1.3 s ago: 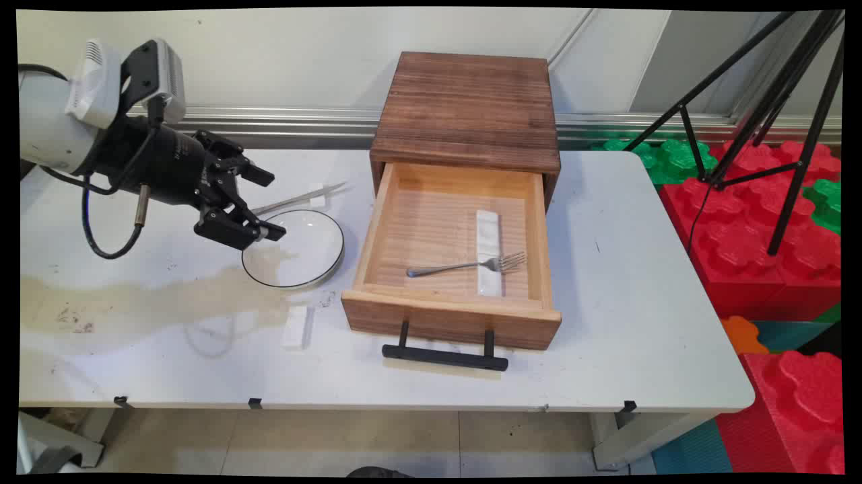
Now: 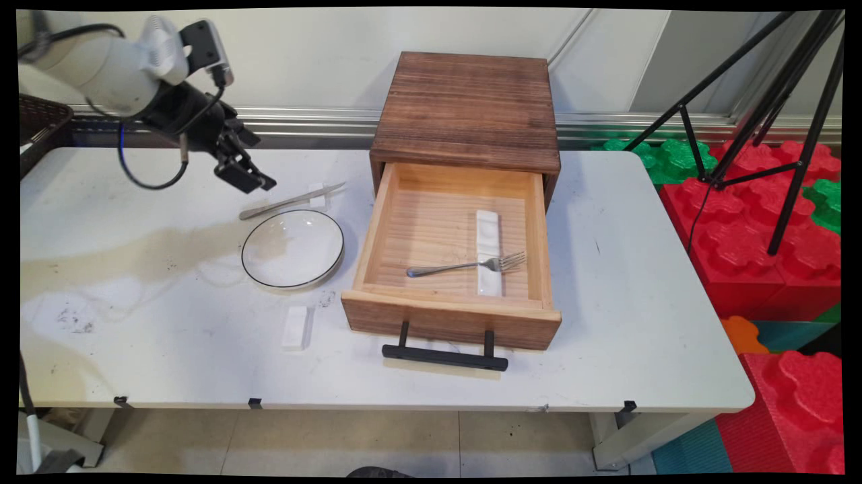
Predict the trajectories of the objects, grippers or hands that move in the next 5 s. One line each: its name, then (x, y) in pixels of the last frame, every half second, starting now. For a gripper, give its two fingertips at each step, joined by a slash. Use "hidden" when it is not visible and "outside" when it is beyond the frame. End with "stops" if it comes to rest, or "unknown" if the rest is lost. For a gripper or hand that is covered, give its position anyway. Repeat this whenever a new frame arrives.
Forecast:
silver table knife: (291, 200) (291, 200) (291, 200) (291, 200) (291, 200) (291, 200) (291, 200) (290, 198) (286, 185) (281, 165) (276, 141)
black robot gripper: (273, 186)/(257, 140) (277, 185)/(262, 152) (280, 184)/(267, 165) (283, 184)/(273, 177) (291, 198)/(282, 189) (298, 207)/(288, 195) (300, 207)/(291, 196) (298, 203)/(293, 195) (294, 189)/(290, 182) (288, 169)/(284, 162) (282, 144)/(278, 137)

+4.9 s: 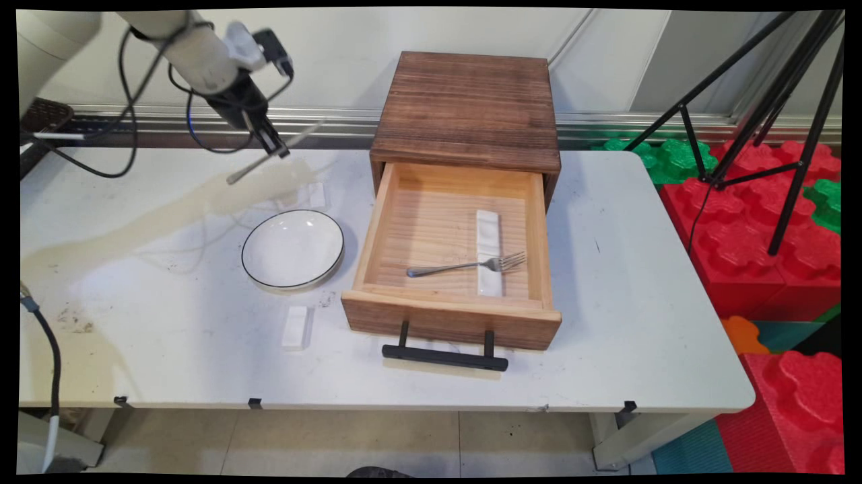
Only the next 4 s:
silver table knife: (277, 151) (283, 111) (313, 103) (362, 119) (418, 140) (455, 164) (473, 189) (473, 203) (470, 215)
black robot gripper: (284, 155)/(280, 148) (290, 114)/(285, 108) (322, 108)/(316, 101) (369, 126)/(364, 118) (421, 147)/(416, 139) (458, 170)/(454, 162) (479, 196)/(475, 188) (477, 209)/(474, 201) (472, 221)/(469, 213)

